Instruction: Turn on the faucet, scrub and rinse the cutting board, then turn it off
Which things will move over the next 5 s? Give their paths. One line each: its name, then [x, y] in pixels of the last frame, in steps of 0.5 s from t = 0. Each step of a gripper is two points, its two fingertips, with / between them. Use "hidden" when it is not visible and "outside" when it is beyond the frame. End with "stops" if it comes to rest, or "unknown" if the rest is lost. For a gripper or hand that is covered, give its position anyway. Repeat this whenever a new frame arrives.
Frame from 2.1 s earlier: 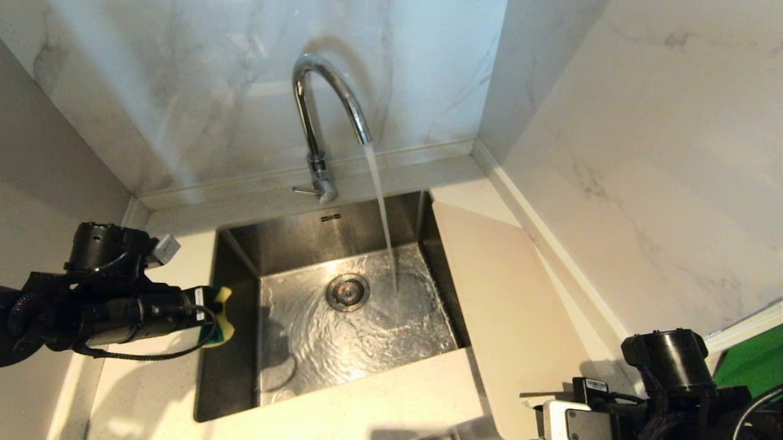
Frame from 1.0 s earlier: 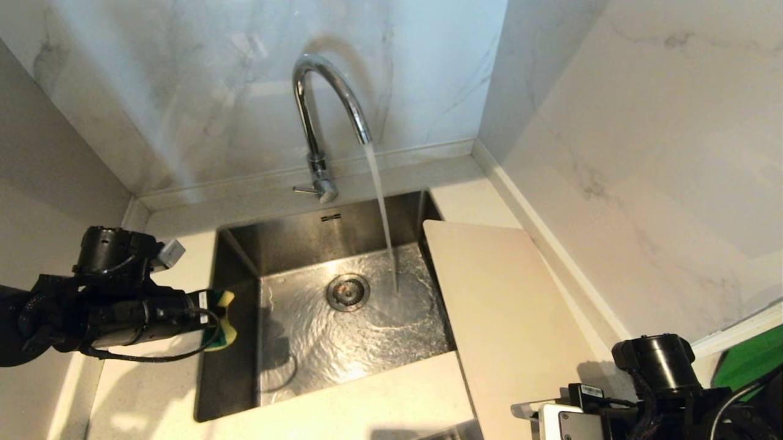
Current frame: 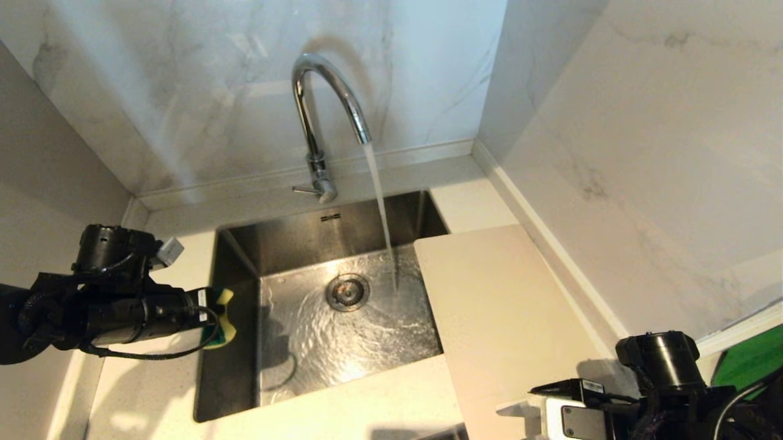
green and yellow sponge: [218, 318] [216, 316] [213, 313] [212, 314] [213, 316] [214, 320] [216, 324] [215, 324] [175, 326] [158, 335] [152, 345]
robot's left gripper: [218, 313]/[219, 313] [217, 312]/[218, 311] [212, 308]/[214, 308] [212, 308]/[213, 308] [212, 310]/[213, 310] [214, 314]/[215, 313] [216, 318]/[217, 318] [216, 319]/[218, 319] [176, 322]/[177, 321] [159, 329]/[160, 329] [155, 354]/[156, 354]
robot's right gripper: outside/[537, 400] outside/[534, 381] [540, 378]/[541, 377] [583, 312]/[584, 311] [707, 355]/[709, 355] outside outside outside stops

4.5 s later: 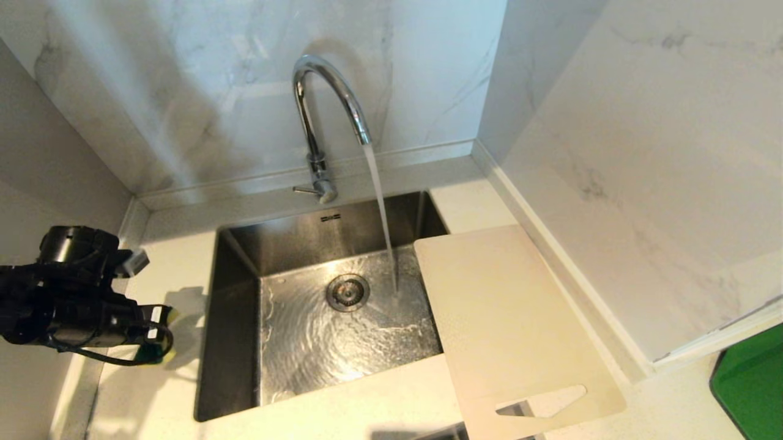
green and yellow sponge: [157, 336] [152, 345] [147, 354] [145, 359] stops
robot's left gripper: [159, 331]/[161, 331] [154, 355]/[156, 355] [152, 356]/[153, 356] [142, 352]/[144, 352] [122, 355]/[157, 351] [135, 314]/[170, 311] [219, 247]/[221, 247] [276, 232]/[278, 232] [312, 208]/[313, 208] [312, 196]/[313, 195] [313, 190]/[314, 190]

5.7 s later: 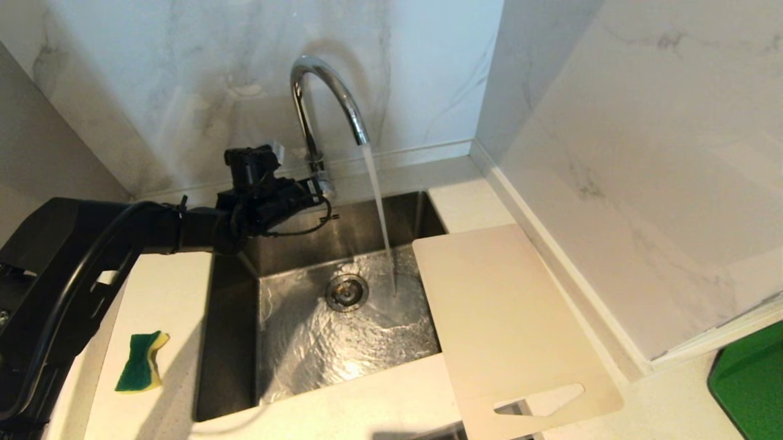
robot's left gripper: [302, 188]/[303, 188] [290, 187]/[291, 187] [286, 185]/[287, 185] [296, 164]/[297, 164] [256, 150]/[256, 150] [143, 159]/[144, 159] [3, 153]/[5, 152] [14, 255]/[15, 255] outside outside outside

